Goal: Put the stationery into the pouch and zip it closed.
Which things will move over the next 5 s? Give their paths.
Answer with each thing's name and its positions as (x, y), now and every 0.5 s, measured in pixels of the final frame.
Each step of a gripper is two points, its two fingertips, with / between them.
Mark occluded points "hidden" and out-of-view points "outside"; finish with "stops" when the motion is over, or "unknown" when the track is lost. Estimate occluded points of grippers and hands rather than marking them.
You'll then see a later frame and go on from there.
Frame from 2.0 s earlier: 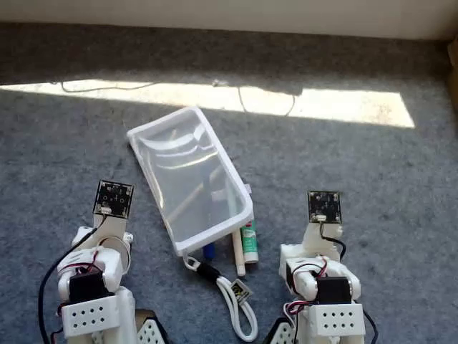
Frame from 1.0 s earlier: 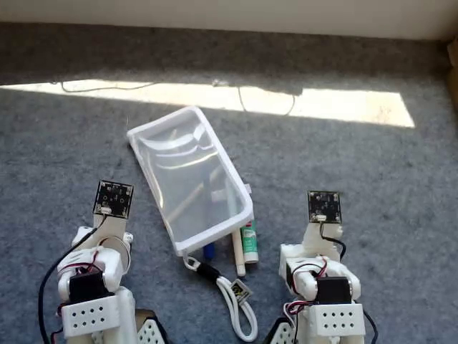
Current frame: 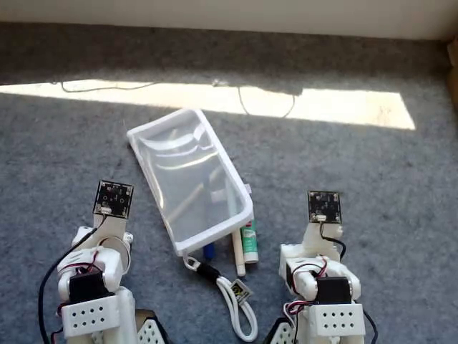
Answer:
left gripper: (106, 234)/(114, 235) (102, 219)/(111, 220) (102, 219)/(111, 220) (102, 219)/(111, 220) (102, 219)/(111, 220) (102, 219)/(111, 220) (96, 221)/(104, 221) (85, 223)/(94, 223) stops
right gripper: (304, 248)/(313, 248) (299, 249)/(308, 249) (309, 240)/(317, 241) (295, 215)/(304, 215) (251, 230)/(261, 225) (201, 268)/(213, 258) (196, 277)/(217, 251) (200, 282)/(225, 253) (202, 282)/(226, 256) (210, 288)/(230, 267) (212, 286)/(227, 270)

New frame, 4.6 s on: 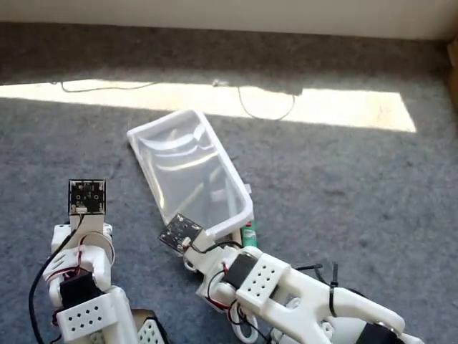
translucent white zipper pouch: (190, 179) (190, 179) (190, 179) (189, 177) (189, 174) (189, 171) (191, 168) (190, 164) (190, 160) stops
left gripper: (84, 223)/(92, 223) (84, 223)/(92, 223) (84, 223)/(92, 223) (84, 220)/(100, 220) (84, 213)/(119, 214) (87, 207)/(141, 209) (100, 204)/(169, 210) (108, 204)/(177, 212) (116, 203)/(184, 214) (114, 201)/(184, 212) (114, 201)/(180, 210)
right gripper: (211, 289)/(230, 269) (212, 286)/(227, 270) (212, 282)/(223, 272) (210, 273)/(218, 265) (203, 256)/(213, 248) (199, 241)/(209, 232) (200, 233)/(212, 225) (202, 228)/(214, 220) (204, 222)/(216, 215) stops

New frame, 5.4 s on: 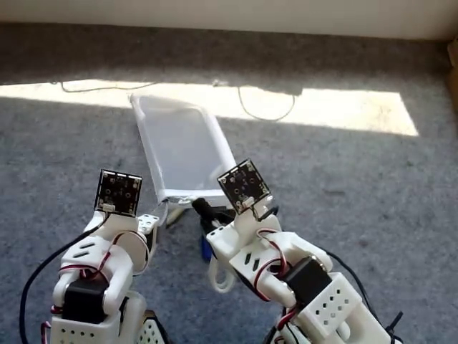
translucent white zipper pouch: (187, 151) (187, 153) (188, 155) (187, 157) (186, 157) (185, 156) (186, 157) (190, 158) (189, 161) (185, 162) (181, 164)
left gripper: (116, 201)/(167, 201) (120, 201)/(150, 199) (120, 200)/(142, 197) (118, 199)/(139, 196) (117, 199)/(138, 196) (115, 199)/(136, 196) (113, 199)/(140, 197) (107, 199)/(159, 203) (97, 199)/(154, 202) (109, 197)/(134, 197) (111, 189)/(126, 189)
right gripper: (205, 221)/(217, 214) (204, 225)/(215, 219) (214, 223)/(226, 217) (232, 217)/(243, 211) (244, 213)/(256, 208) (257, 208)/(269, 204) (261, 206)/(273, 201) (248, 207)/(259, 202) (250, 209)/(262, 204) (250, 209)/(262, 204) (258, 204)/(273, 199)

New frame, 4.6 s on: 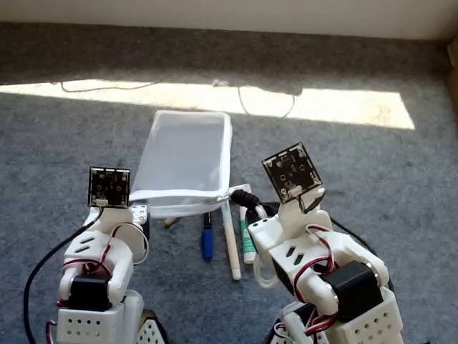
translucent white zipper pouch: (184, 163) (180, 165) (176, 167) (172, 168) (173, 152) (161, 143) (152, 141) stops
left gripper: (113, 196)/(129, 196) (110, 187)/(125, 187) (107, 177)/(121, 177) (104, 168)/(117, 167) (108, 146)/(121, 144) (99, 139)/(111, 137) (91, 140)/(103, 137) stops
right gripper: (250, 209)/(262, 204) (260, 202)/(276, 197) (269, 195)/(290, 190) (278, 188)/(304, 183) (282, 186)/(307, 181) (271, 189)/(296, 183) (255, 199)/(280, 191) (241, 212)/(268, 204) (238, 221)/(264, 214) (237, 224)/(260, 217) (240, 223)/(256, 219)

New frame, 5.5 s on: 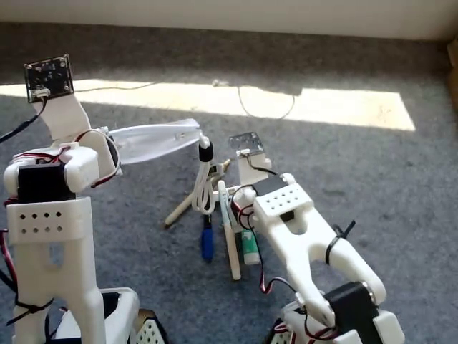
translucent white zipper pouch: (153, 142) (157, 140) (162, 138) (165, 134) (166, 129) stops
green and white glue stick: (248, 234) (242, 209) (235, 185) (222, 160) (198, 138) (171, 124) (159, 112) (157, 102) (161, 104) (164, 112) (167, 120)
left gripper: (92, 141)/(104, 138) (96, 139)/(108, 137) (100, 137)/(112, 135) (106, 132)/(117, 130) (107, 129)/(118, 127) stops
right gripper: (238, 216)/(254, 211) (230, 196)/(248, 190) (223, 176)/(243, 168) (209, 148)/(234, 137) (183, 121)/(213, 108) (153, 114)/(183, 97) (142, 103)/(168, 87) (141, 92)/(166, 79) (145, 95)/(169, 81) (150, 106)/(172, 92) (157, 118)/(177, 102)

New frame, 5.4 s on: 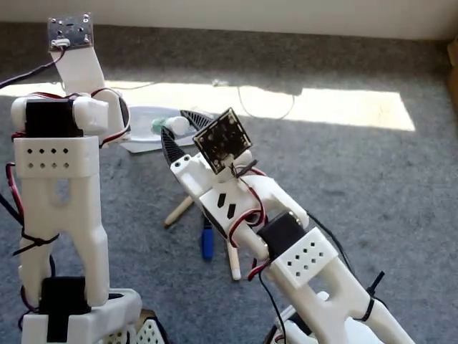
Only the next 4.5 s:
translucent white zipper pouch: (167, 130) (166, 128) (149, 130) (142, 137) (131, 135) (128, 135) (127, 135) (127, 134) (131, 134) (135, 134)
green and white glue stick: (169, 126) hidden hidden (129, 144) (120, 143) (117, 143) (114, 143) (114, 143) (116, 143) (119, 143)
white and pale blue pen: (229, 230) (229, 230) (229, 230) (229, 230) (229, 230) (229, 230) (229, 230) (230, 231) (234, 221) (240, 210)
left gripper: (109, 128)/(120, 126) (108, 128)/(119, 126) (90, 134)/(101, 132) (85, 147)/(96, 144) (73, 150)/(85, 146) (71, 150)/(83, 147) (70, 151)/(81, 147) (70, 151)/(81, 148) (74, 150)/(86, 146) (79, 148)/(91, 145)
right gripper: (163, 128)/(181, 111) (170, 124)/(189, 107) (193, 138)/(213, 122) (216, 164)/(240, 154) (218, 185)/(241, 176) (218, 192)/(240, 183) (218, 198)/(238, 190) (221, 201)/(232, 196) (226, 190)/(236, 187) (232, 176)/(242, 173)

